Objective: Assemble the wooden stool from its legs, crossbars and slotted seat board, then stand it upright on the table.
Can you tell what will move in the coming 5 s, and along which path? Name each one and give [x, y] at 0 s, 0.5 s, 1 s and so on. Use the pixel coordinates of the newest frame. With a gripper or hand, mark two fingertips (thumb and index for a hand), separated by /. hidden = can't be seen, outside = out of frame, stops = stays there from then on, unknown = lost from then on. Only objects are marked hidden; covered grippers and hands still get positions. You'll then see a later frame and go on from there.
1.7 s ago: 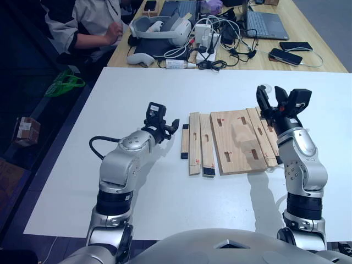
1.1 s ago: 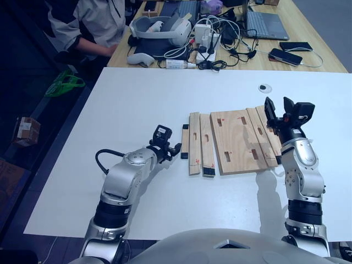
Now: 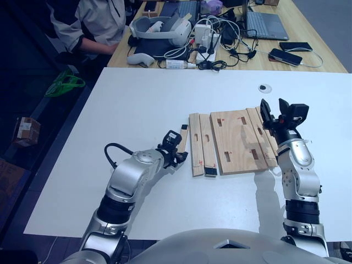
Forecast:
short wooden crossbar with black ends: [182, 141] [180, 141] [179, 140] [172, 123] [191, 102] [214, 105] [220, 109] [217, 109] [218, 107] [218, 104] [211, 107]
left gripper: [174, 150]/[187, 153] [172, 149]/[183, 152] [171, 148]/[179, 151] [164, 132]/[171, 135] [181, 113]/[189, 116] [201, 113]/[209, 119] [208, 115]/[215, 122] [206, 115]/[213, 121] [203, 114]/[212, 121] [192, 111]/[204, 119] [174, 93]/[189, 98]
right gripper: [262, 99]/[279, 98] [264, 97]/[282, 96] [266, 95]/[284, 94] [267, 91]/[284, 90] [239, 86]/[252, 68] [216, 104]/[219, 89] [206, 114]/[207, 107] [203, 112]/[207, 110] [205, 109]/[208, 107] [204, 101]/[209, 99] [197, 97]/[202, 94]
hand on the left: [117, 46]/[119, 51] [118, 44]/[120, 49] [118, 42]/[120, 47] [120, 37]/[121, 41] outside [145, 1]/[151, 3] outside [162, 1]/[167, 3] [161, 1]/[166, 2] stops

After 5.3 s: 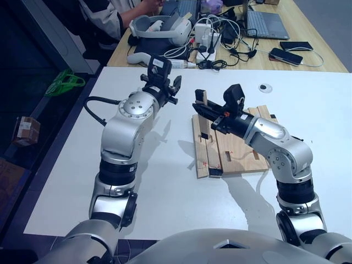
short wooden crossbar with black ends: [202, 114] [200, 116] [196, 110] [211, 107] [253, 112] [277, 115] [277, 117] [260, 120] stops
plain wooden leg marked 4: [200, 146] [200, 146] [200, 146] [200, 146] [200, 146] [200, 146] [199, 146] [181, 151] [176, 152] stops
black-tipped wooden leg marked 2: [212, 145] [212, 145] [212, 145] [212, 145] [211, 145] [211, 145] [210, 146] [193, 150] [188, 151] stops
slotted wooden seat board: [240, 141] [240, 141] [240, 141] [240, 141] [239, 141] [238, 141] [237, 142] [220, 147] [215, 148] stops
plain wooden leg marked 3: [263, 137] [263, 137] [263, 137] [263, 137] [263, 137] [262, 137] [261, 137] [244, 141] [240, 143] stops
black-tipped wooden leg: [272, 134] [272, 134] [272, 134] [272, 134] [272, 134] [272, 134] [271, 135] [255, 138] [252, 139] stops
left gripper: [166, 74]/[181, 76] [176, 78]/[191, 81] [177, 79]/[192, 82] [177, 76]/[192, 79] [172, 72]/[187, 74] [170, 70]/[184, 71] [171, 70]/[185, 71] [172, 71]/[187, 72] [175, 72]/[189, 74] [178, 74]/[192, 75] [180, 75]/[194, 77]
right gripper: [193, 104]/[196, 100] [190, 107]/[194, 103] [188, 102]/[192, 97] [206, 99]/[212, 94] [249, 104]/[256, 100] [274, 108]/[282, 104] [274, 109]/[282, 106] [257, 112]/[265, 108] [254, 105]/[262, 102] [255, 97]/[263, 94] [265, 76]/[272, 74]

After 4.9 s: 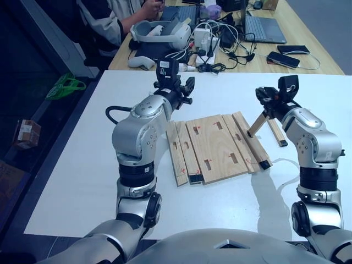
short wooden crossbar with black ends: [260, 122] [252, 120] [241, 125] [231, 135] [231, 135] [232, 135] [241, 79] [215, 79] [202, 88] [207, 106] [232, 117]
black-tipped wooden leg: [252, 140] [251, 137] [251, 137] [251, 136] [251, 136] [251, 136] [262, 81] [232, 67] [215, 69] [221, 81] [248, 101]
left gripper: [180, 75]/[194, 77] [181, 75]/[196, 77] [183, 77]/[198, 79] [184, 79]/[198, 81] [182, 82]/[196, 85] [182, 82]/[196, 85] [171, 80]/[185, 82] [150, 29]/[160, 35] [166, 7]/[175, 13] [203, 15]/[211, 19] [210, 36]/[218, 39]
right gripper: [256, 90]/[265, 87] [279, 49]/[284, 49] [236, 108]/[240, 105] [245, 115]/[250, 112] [255, 142]/[265, 138] [254, 149]/[260, 148] [262, 102]/[268, 100] [240, 101]/[251, 97] [226, 109]/[237, 102] [221, 121]/[231, 114] [236, 133]/[246, 129]

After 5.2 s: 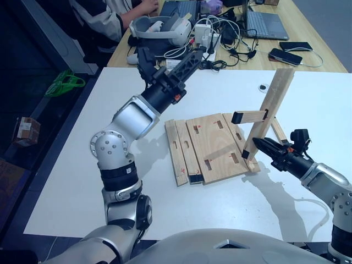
short wooden crossbar with black ends: [250, 117] [249, 118] [237, 121] [233, 123] [231, 125] [235, 127] [244, 113] [260, 123] [277, 140] [273, 139] [269, 144]
slotted wooden seat board: [216, 148] [216, 148] [218, 147] [226, 147] [232, 147] stops
plain wooden leg marked 3: [241, 142] [241, 142] [244, 141] [249, 138] [254, 136] stops
black-tipped wooden leg: [267, 114] [265, 118] [254, 118] [249, 109] [247, 101] [255, 101] [268, 90] [288, 102] [308, 120] [301, 123] [291, 125]
left gripper: [197, 48]/[203, 51] [207, 61]/[213, 63] [210, 67]/[217, 68] [216, 63]/[224, 65] [225, 62]/[235, 63] [241, 72]/[255, 73] [241, 71]/[254, 70] [227, 71]/[239, 69] [211, 73]/[221, 69] [206, 80]/[218, 78] [207, 82]/[219, 80]
right gripper: [252, 139]/[262, 138] [249, 141]/[260, 141] [244, 141]/[254, 139] [247, 133]/[255, 128] [248, 127]/[256, 119] [243, 124]/[251, 116] [249, 113]/[258, 107] [261, 125]/[269, 120] [272, 144]/[281, 140] [269, 145]/[277, 140] [266, 147]/[274, 140]
hand on the left: [153, 1]/[158, 4] [155, 1]/[159, 4] [155, 1]/[159, 4] [139, 11]/[144, 15] [130, 18]/[134, 21] [145, 6]/[148, 10] [148, 5]/[153, 9] [149, 5]/[153, 9] [150, 4]/[153, 8] [145, 2]/[150, 3] [148, 1]/[154, 2]
hand on the right: outside outside outside outside [133, 13]/[135, 18] [149, 4]/[153, 8] outside outside outside outside outside

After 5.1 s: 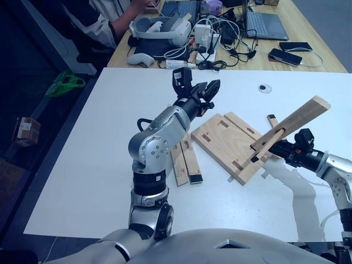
short wooden crossbar with black ends: [268, 145] [270, 142] [270, 141] [270, 141] [270, 141] [265, 142] [254, 144] [254, 144] [252, 145] [254, 141] [255, 140]
slotted wooden seat board: [230, 147] [232, 145] [232, 145] [232, 145] [232, 145] [229, 145] [224, 145] [224, 145] [225, 145] [228, 142] [229, 142]
black-tipped wooden leg: [289, 125] [290, 123] [290, 122] [290, 122] [290, 122] [287, 123] [279, 125] [279, 125] [275, 134] [282, 129] [284, 127]
right gripper: [266, 147]/[273, 140] [266, 147]/[274, 139] [278, 145]/[285, 137] [296, 89]/[301, 82] [300, 18]/[305, 15] [278, 46]/[285, 43] [263, 60]/[272, 56] [290, 38]/[298, 35] [260, 98]/[267, 92] [256, 73]/[265, 70] [262, 107]/[269, 100]
hand on the left: [149, 1]/[156, 2] [148, 1]/[155, 2] [149, 1]/[155, 3] [151, 1]/[157, 2] [151, 2]/[157, 2] [151, 3]/[156, 3] [154, 7]/[159, 7] [90, 2]/[102, 7] [84, 14]/[92, 12] [93, 43]/[99, 51] [100, 47]/[104, 58]
hand on the right: outside outside outside outside outside outside outside [129, 10]/[131, 16] [131, 18]/[134, 23] [126, 27]/[125, 33] [124, 29]/[122, 36]

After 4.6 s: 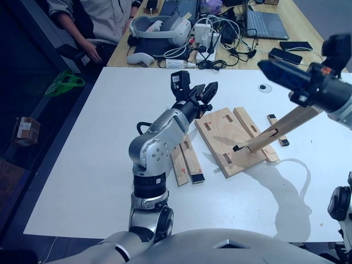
short wooden crossbar with black ends: [255, 140] [255, 140] [255, 140] [254, 136] [252, 129] [250, 124] [251, 123] stops
plain wooden leg marked 4: [176, 152] [176, 152] [176, 152] [176, 152] [176, 152] [175, 152] [175, 152] [175, 152] [172, 152] [169, 152] [166, 152]
slotted wooden seat board: [229, 142] [229, 142] [229, 142] [227, 139] [222, 135] [219, 133] stops
plain wooden leg marked 3: [256, 134] [256, 134] [256, 134] [255, 132] [253, 128] stops
black-tipped wooden leg: [284, 127] [284, 127] [284, 127] [280, 122] [274, 113] [270, 108] [270, 104] [271, 101] stops
left gripper: [205, 84]/[217, 82] [201, 83]/[213, 80] [197, 81]/[209, 79] [189, 93]/[201, 92] [177, 113]/[189, 115] [173, 134]/[185, 138] [183, 150]/[197, 155] [189, 161]/[201, 169] [179, 163]/[189, 172] [178, 151]/[190, 158] [182, 156]/[194, 162]
right gripper: [257, 63]/[266, 61] [263, 118]/[269, 110] [269, 172]/[272, 159] [260, 183]/[264, 170] [241, 166]/[247, 154] [216, 155]/[225, 143] [201, 110]/[211, 104] [200, 63]/[211, 62] [203, 54]/[214, 54] [201, 48]/[214, 49] [195, 42]/[208, 44]
hand on the left: [96, 49]/[101, 61] [101, 47]/[105, 57] [106, 45]/[109, 54] [105, 41]/[108, 48] [99, 36]/[103, 41] [99, 34]/[101, 39] [101, 32]/[103, 36] [102, 34]/[105, 38] [109, 40]/[112, 47] [110, 48]/[112, 54] [115, 47]/[116, 52]
hand on the right: [124, 29]/[123, 36] [124, 29]/[122, 36] [123, 30]/[122, 37] [120, 31]/[120, 38] [115, 33]/[117, 39] [115, 30]/[118, 35] [118, 26]/[122, 31] [118, 26]/[122, 31] [114, 35]/[118, 41] outside outside

